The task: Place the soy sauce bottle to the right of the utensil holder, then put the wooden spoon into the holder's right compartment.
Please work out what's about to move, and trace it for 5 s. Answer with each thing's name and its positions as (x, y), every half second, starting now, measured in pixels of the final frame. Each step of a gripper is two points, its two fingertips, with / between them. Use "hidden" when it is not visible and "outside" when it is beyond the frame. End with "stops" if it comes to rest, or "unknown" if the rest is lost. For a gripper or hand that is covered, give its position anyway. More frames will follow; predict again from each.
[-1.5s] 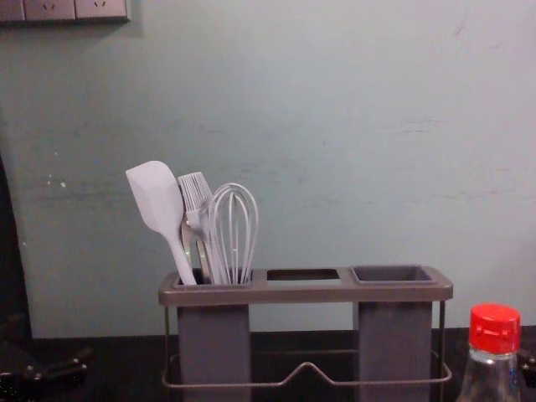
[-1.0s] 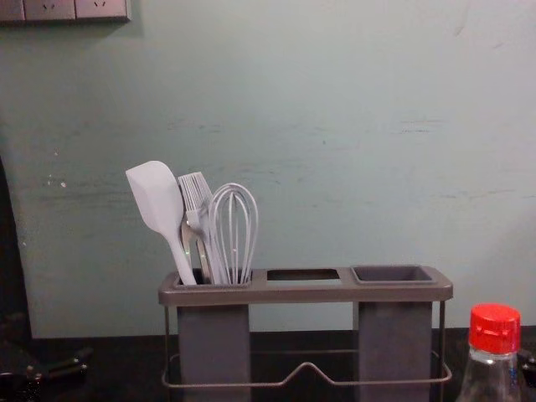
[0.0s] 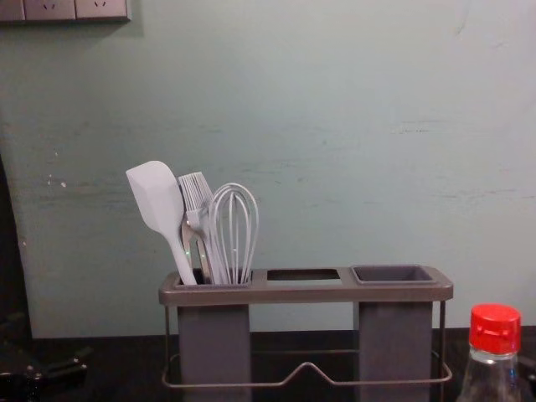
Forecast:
soy sauce bottle with red cap: (492, 369) (492, 369) (492, 369) (492, 369) (492, 369) (492, 369) (492, 369) (493, 366) (511, 352) (532, 363) (532, 363)
right gripper: (528, 379)/(534, 350) outside outside outside (482, 400)/(519, 395) (463, 368)/(513, 321) (444, 351)/(498, 319) (453, 338)/(497, 319) (474, 312)/(519, 298) (523, 298)/(534, 286) (527, 289)/(534, 279)

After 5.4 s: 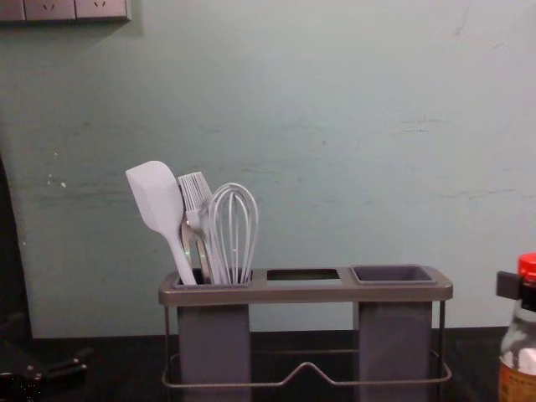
soy sauce bottle with red cap: (523, 342) (506, 340) (495, 341) (493, 340) (488, 341) (484, 343) stops
right gripper: (499, 284)/(534, 275) (472, 280)/(507, 271) (461, 281)/(495, 273) (459, 279)/(494, 271) (455, 280)/(489, 272) (449, 281)/(487, 273) (453, 270)/(500, 257) outside outside outside outside

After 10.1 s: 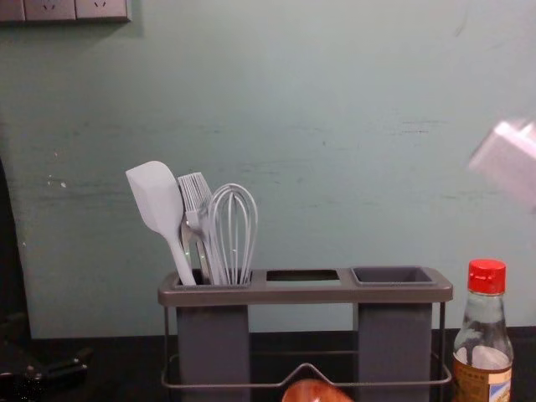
wooden spoon: (318, 394) (415, 347) (417, 276) (395, 206) (378, 168) (367, 166) (357, 170) (346, 173) (341, 173) stops
right gripper: outside (442, 375)/(456, 364) (415, 284)/(429, 276) (387, 206)/(399, 202) (370, 168)/(382, 165) (359, 166)/(370, 164) (349, 171)/(359, 168) (338, 176)/(349, 172) (334, 175)/(345, 172) stops

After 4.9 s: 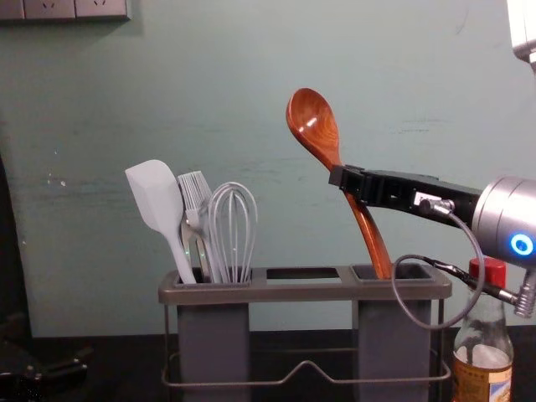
wooden spoon: (338, 173) (343, 181) (350, 186) (362, 227) (370, 269) stops
right gripper: (331, 176)/(343, 173) (336, 185)/(348, 182) (346, 191)/(361, 188) (345, 194)/(373, 191) (364, 198)/(410, 197) (420, 211)/(477, 209) (461, 220)/(526, 218) outside outside (500, 317)/(534, 297) (499, 317)/(534, 298)

